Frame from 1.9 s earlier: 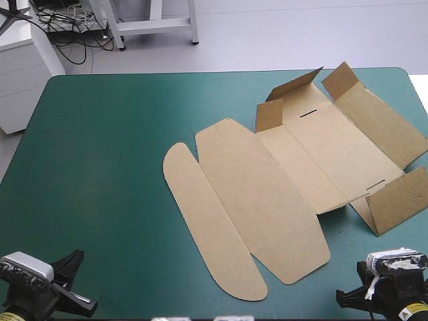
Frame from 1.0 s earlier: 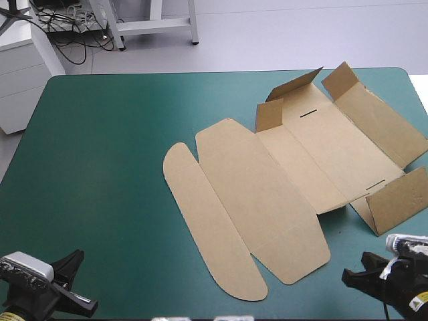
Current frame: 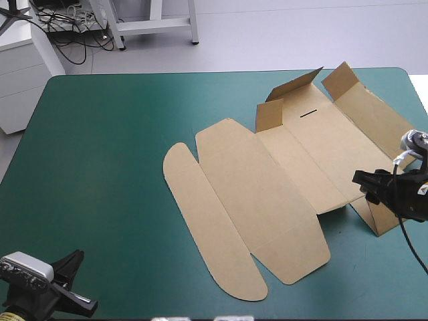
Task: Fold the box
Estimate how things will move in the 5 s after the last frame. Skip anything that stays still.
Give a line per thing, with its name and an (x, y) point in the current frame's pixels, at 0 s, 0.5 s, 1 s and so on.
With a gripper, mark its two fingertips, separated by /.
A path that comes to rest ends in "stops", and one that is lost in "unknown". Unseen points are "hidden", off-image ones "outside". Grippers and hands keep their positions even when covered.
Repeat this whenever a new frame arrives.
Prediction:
brown cardboard box: (293, 179) (293, 179) (293, 179) (293, 179) (294, 183) (291, 185) (276, 174) (239, 185) (205, 213) stops
right gripper: (366, 197)/(369, 200) (348, 189)/(364, 202) (337, 183)/(360, 205) (335, 199)/(356, 221) (335, 208)/(343, 217) (336, 206)/(339, 208) (324, 166)/(327, 167) (274, 141)/(277, 139) (223, 151)/(225, 148) (216, 151)/(218, 148) (209, 151)/(211, 148)

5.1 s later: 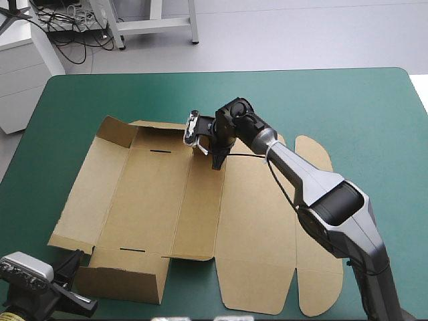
left gripper: (78, 251)/(83, 253) (78, 251)/(83, 253) (79, 249)/(84, 252) (82, 244)/(86, 247) (84, 222)/(89, 225) (73, 152)/(76, 156) (33, 137)/(34, 142) (42, 157)/(39, 161) (55, 176)/(48, 179) (79, 190)/(67, 195) (103, 204)/(86, 210)
right gripper: (208, 151)/(209, 148) (252, 121)/(254, 114) (298, 122)/(301, 114) (347, 171)/(350, 164) (387, 208)/(389, 204) (386, 205)/(388, 201) (381, 202)/(383, 198) stops

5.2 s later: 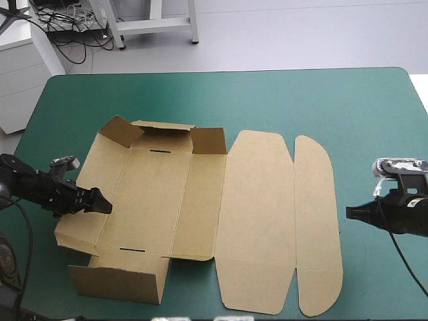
brown cardboard box: (203, 214) (204, 214) (205, 215) (205, 215) (211, 211) (222, 209) (234, 208) (247, 209) (258, 209) (264, 208) (265, 208)
left gripper: (111, 209)/(92, 215) (106, 211)/(95, 216) (100, 213)/(97, 216) (100, 213)/(96, 217) (108, 189)/(104, 192) (144, 154)/(141, 154) (192, 122)/(192, 119) (210, 123)/(209, 120) (226, 124)/(226, 121) (233, 120)/(233, 117) (235, 120)/(235, 117)
right gripper: (379, 201)/(381, 197) (379, 201)/(381, 197) (379, 201)/(381, 197) (379, 201)/(381, 197) (379, 201)/(381, 197) (378, 202)/(380, 198) (378, 202)/(380, 198) (376, 201)/(378, 197) (375, 200)/(377, 196) (375, 198)/(377, 194) (370, 203)/(372, 200)

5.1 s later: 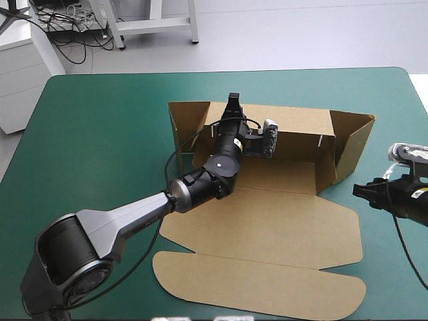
left gripper: (235, 120)/(235, 117) (236, 120)/(236, 117) (236, 120)/(236, 117) (243, 119)/(243, 116) (248, 118)/(248, 116) stops
right gripper: (370, 204)/(371, 201) (357, 197)/(358, 194) (368, 152)/(368, 148) (363, 132)/(364, 128) (359, 117)/(359, 114) (357, 131)/(358, 127) (351, 153)/(351, 149) (336, 172)/(336, 169) (327, 172)/(327, 169) (325, 166)/(330, 162) (327, 160)/(334, 155)

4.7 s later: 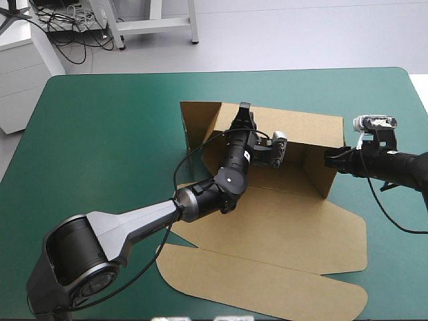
brown cardboard box: (267, 211) (269, 212) (271, 213) (272, 211) (284, 204) (281, 200) (276, 212) (270, 217) (274, 216) (275, 204) (275, 203)
left gripper: (247, 118)/(247, 115) (249, 118)/(249, 115) (247, 118)/(247, 115) (249, 112)/(248, 127) (256, 110)/(255, 138) (247, 78)/(248, 105) (141, 59)/(143, 68) (110, 112)/(112, 116) (67, 135)/(69, 139) (57, 136)/(58, 140) (65, 142)/(63, 147)
right gripper: (325, 163)/(332, 159) (328, 159)/(335, 153) (324, 157)/(329, 154) (322, 154)/(325, 151) (322, 129)/(325, 127) (322, 124)/(325, 122) (323, 138)/(327, 136) (322, 136)/(325, 134) (320, 144)/(324, 140) (321, 103)/(329, 99) (313, 120)/(325, 121)

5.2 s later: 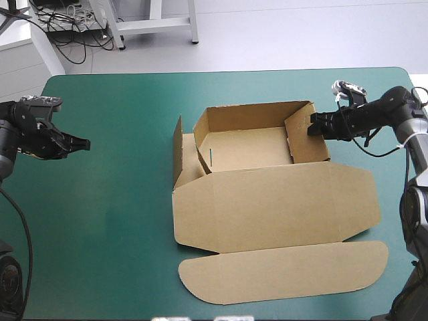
brown cardboard box: (275, 203) (275, 203) (275, 203) (265, 193) (253, 181) (226, 185) (210, 190) (208, 194) (193, 203) (179, 209) (183, 211)
left gripper: (70, 144)/(66, 151) (73, 144)/(68, 152) (76, 144)/(71, 153) (97, 140)/(87, 150) (124, 136)/(105, 145) (137, 124)/(117, 134) (142, 121)/(128, 131) (147, 123)/(132, 132) (139, 136)/(124, 143) (121, 154)/(109, 158) (118, 160)/(112, 162)
right gripper: (308, 132)/(322, 136) (311, 139)/(321, 142) (314, 147)/(319, 149) (309, 140)/(313, 141) (302, 129)/(306, 130) (269, 123)/(272, 125) (249, 122)/(253, 123) (244, 124)/(248, 126) (230, 131)/(234, 133) (218, 137)/(222, 137) (220, 138)/(224, 139)

